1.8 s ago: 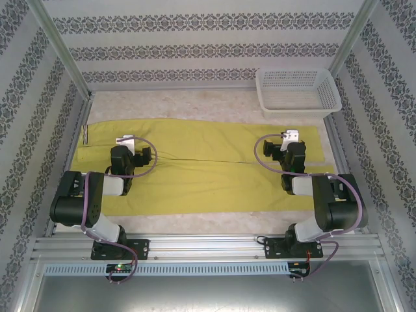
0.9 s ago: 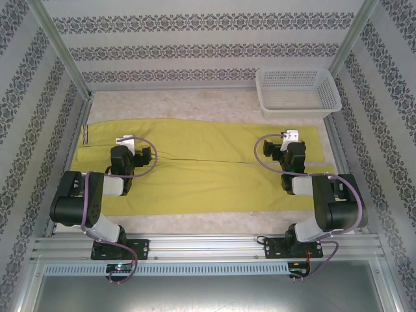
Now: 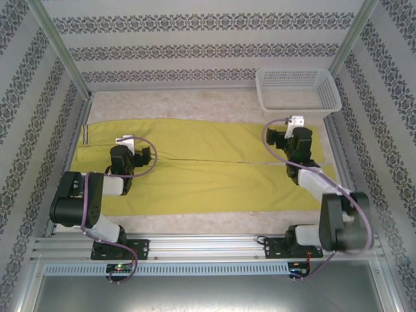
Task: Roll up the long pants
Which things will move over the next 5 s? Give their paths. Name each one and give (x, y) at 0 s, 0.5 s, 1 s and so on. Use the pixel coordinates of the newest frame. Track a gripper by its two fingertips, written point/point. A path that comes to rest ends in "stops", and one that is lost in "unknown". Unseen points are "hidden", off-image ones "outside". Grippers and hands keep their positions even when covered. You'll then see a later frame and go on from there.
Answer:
robot's left gripper: (122, 148)/(144, 147) (97, 119)/(118, 108) (83, 187)/(87, 162) (79, 216)/(83, 190) (77, 226)/(80, 202) (76, 225)/(77, 202) (74, 206)/(74, 205) (78, 199)/(78, 199) (80, 195)/(80, 195) stops
robot's right gripper: (273, 129)/(296, 130) (291, 116)/(315, 124) (294, 115)/(312, 127) (289, 122)/(306, 134) (292, 126)/(309, 138) (291, 129)/(309, 142) (293, 131)/(310, 144) (300, 161)/(315, 180) (314, 192)/(319, 213) (313, 202)/(316, 219) (319, 200)/(322, 216)

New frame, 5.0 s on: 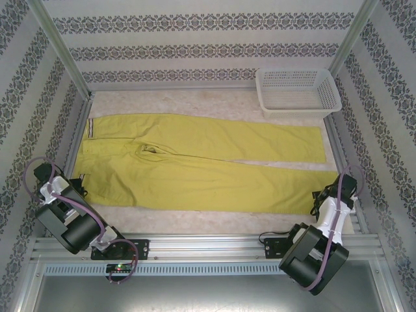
yellow long pants: (200, 165) (200, 165) (199, 163) (198, 157) (198, 148) (195, 144) (195, 146) (199, 149) (198, 148) (195, 146) (194, 145)
robot's left gripper: (82, 195)/(82, 195) (82, 194)/(82, 194) (81, 194)/(81, 194) (79, 187)/(79, 187) (70, 165)/(70, 165) (69, 163)/(69, 163) (64, 172)/(64, 172) (62, 172)/(62, 172) (62, 162)/(62, 162) (60, 148)/(60, 148) (68, 133)/(68, 133)
robot's right gripper: (319, 200)/(322, 216) (320, 203)/(323, 215) (323, 208)/(323, 209) (330, 189)/(330, 190) (331, 169)/(331, 170) (337, 154)/(337, 155) (342, 157)/(342, 157) (345, 160)/(345, 161) (343, 151)/(343, 151) (334, 137)/(335, 138) (334, 128)/(335, 129)

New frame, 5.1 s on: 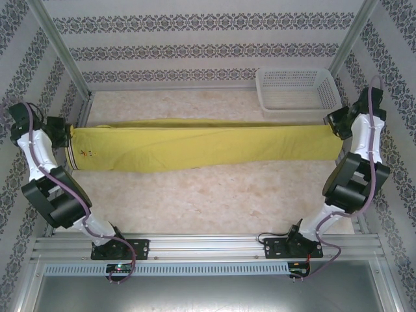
yellow long pants: (194, 144) (198, 145) (202, 146) (202, 146) (201, 146) (199, 146) (186, 152) (184, 153) stops
robot's left gripper: (71, 129)/(71, 129) (78, 123)/(78, 123) (69, 134)/(71, 111) (89, 127)/(89, 127) (117, 150)/(117, 150) (101, 155)/(101, 155) (88, 164)/(90, 160) (86, 159)/(96, 139) (88, 156)/(97, 136) stops
robot's right gripper: (332, 126)/(332, 126) (325, 123)/(325, 123) (331, 111)/(343, 129) (299, 112)/(299, 112) (265, 127)/(276, 131) (277, 124)/(294, 131) (299, 130)/(316, 137) (301, 135)/(318, 141) (297, 144)/(312, 149) (294, 146)/(307, 149) (295, 148)/(296, 148)

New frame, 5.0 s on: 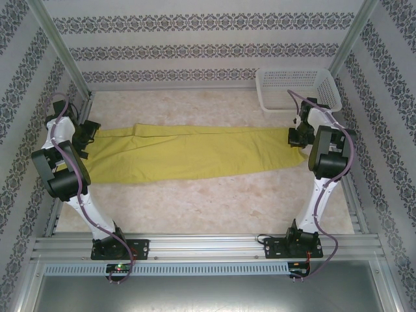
yellow long pants: (183, 153) (183, 153) (189, 152) (195, 150) (199, 149) (185, 147) (172, 149) (170, 151) (169, 154) stops
robot's left gripper: (89, 153)/(98, 133) (89, 151)/(98, 130) (88, 147)/(96, 126) (87, 143)/(95, 121) (88, 140)/(96, 119) (84, 135)/(93, 114) (84, 135)/(93, 114) (84, 135)/(93, 114) (84, 136)/(93, 113) (101, 129)/(101, 129) (134, 152)/(142, 142)
robot's right gripper: (295, 148)/(296, 148) (298, 145)/(298, 145) (329, 131)/(330, 131) (346, 121)/(347, 122) (253, 109)/(254, 109) (177, 107)/(178, 108) (146, 123)/(147, 123) (138, 127)/(138, 127) (120, 129)/(134, 140) (159, 131)/(160, 131) (211, 138)/(227, 139)

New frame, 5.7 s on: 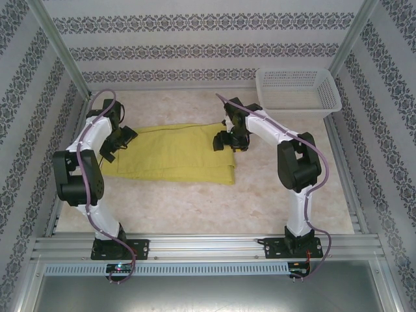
yellow long pants: (170, 154) (170, 154) (170, 154) (170, 154) (169, 152) (169, 153) (170, 154) (170, 154) (172, 153) (178, 151) (181, 149)
robot's left gripper: (115, 158)/(131, 142) (117, 159)/(132, 145) (122, 158)/(131, 150) (126, 150)/(126, 150) (118, 137)/(118, 137) (109, 150)/(109, 150) (104, 158)/(115, 150) (111, 150)/(112, 150) (149, 162)/(149, 162) (160, 135)/(160, 135) (170, 127)/(175, 122)
robot's right gripper: (218, 150)/(234, 151) (220, 152)/(236, 153) (221, 152)/(236, 153) (220, 153)/(236, 154) (221, 155)/(236, 156) (222, 157)/(237, 158) (223, 157)/(238, 158) (228, 134)/(228, 134) (206, 142)/(206, 142) (206, 166)/(207, 166) (186, 179)/(191, 178)

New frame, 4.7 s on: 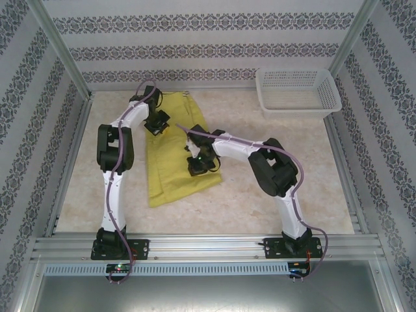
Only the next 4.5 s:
yellow long pants: (181, 150) (181, 148) (181, 147) (181, 146) (181, 147) (180, 148) (180, 146) (179, 141) (177, 137) (177, 135)
robot's left gripper: (166, 131)/(166, 131) (163, 128)/(178, 114) (145, 126)/(163, 111) (147, 137)/(165, 123) (148, 139)/(166, 126) (148, 139)/(166, 126) stops
robot's right gripper: (193, 175)/(194, 175) (188, 176)/(200, 172) (201, 169)/(215, 159) (193, 191)/(201, 174) (187, 198)/(192, 180) (186, 197)/(188, 189) (186, 190)/(186, 189) (182, 183)/(182, 183) (179, 177)/(179, 176) (179, 162)/(180, 161)

